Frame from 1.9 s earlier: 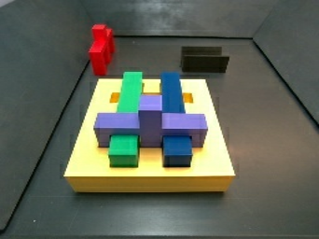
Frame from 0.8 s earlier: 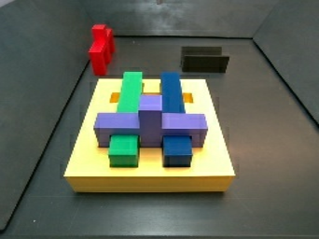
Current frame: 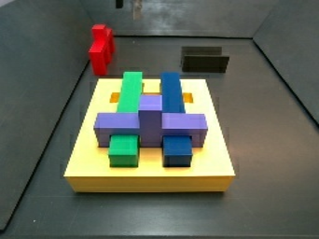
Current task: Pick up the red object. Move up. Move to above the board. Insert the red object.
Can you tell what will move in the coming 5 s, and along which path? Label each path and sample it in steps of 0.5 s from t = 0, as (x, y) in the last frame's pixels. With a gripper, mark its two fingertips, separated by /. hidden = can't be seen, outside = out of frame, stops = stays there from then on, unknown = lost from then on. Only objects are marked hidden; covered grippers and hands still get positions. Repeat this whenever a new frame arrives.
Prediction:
red three-pronged block: (102, 49) (102, 49) (102, 49) (102, 49) (102, 49) (102, 49) (102, 49) (102, 48) (100, 47) (99, 47) (98, 35)
robot gripper: (137, 19)/(119, 8) (122, 27)/(113, 14) (106, 37)/(108, 23) (101, 39)/(105, 25) (98, 40)/(104, 27) (98, 38)/(103, 28) (99, 36)/(102, 29) (99, 34)/(101, 29) (97, 34)/(100, 29) (96, 34)/(98, 29) (93, 20)/(96, 16)

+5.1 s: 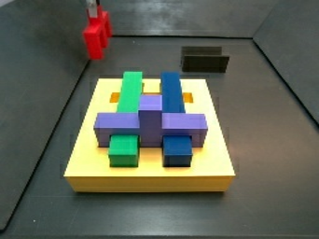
red three-pronged block: (97, 31) (99, 17) (101, 3) (128, 1) (160, 2) (159, 2) (154, 2) (159, 11) (159, 38) (155, 57) (156, 57)
robot gripper: (93, 17)/(96, 12) outside outside outside outside outside outside outside (172, 15)/(144, 16) (166, 39)/(140, 40) (168, 39)/(141, 40)

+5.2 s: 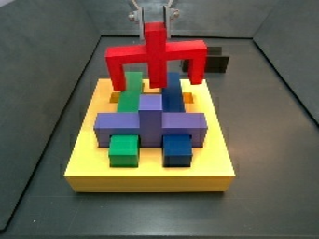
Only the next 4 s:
red three-pronged block: (157, 56) (154, 57) (151, 58) (151, 59) (151, 60) (145, 66) (146, 70) (149, 74) (152, 77)
robot gripper: (168, 38)/(142, 39) (165, 39)/(140, 40) (162, 40)/(137, 41) (163, 42)/(137, 43) (163, 42)/(137, 43) (156, 48)/(130, 49) (157, 53)/(132, 54) (160, 57)/(136, 58) (163, 60)/(139, 60)

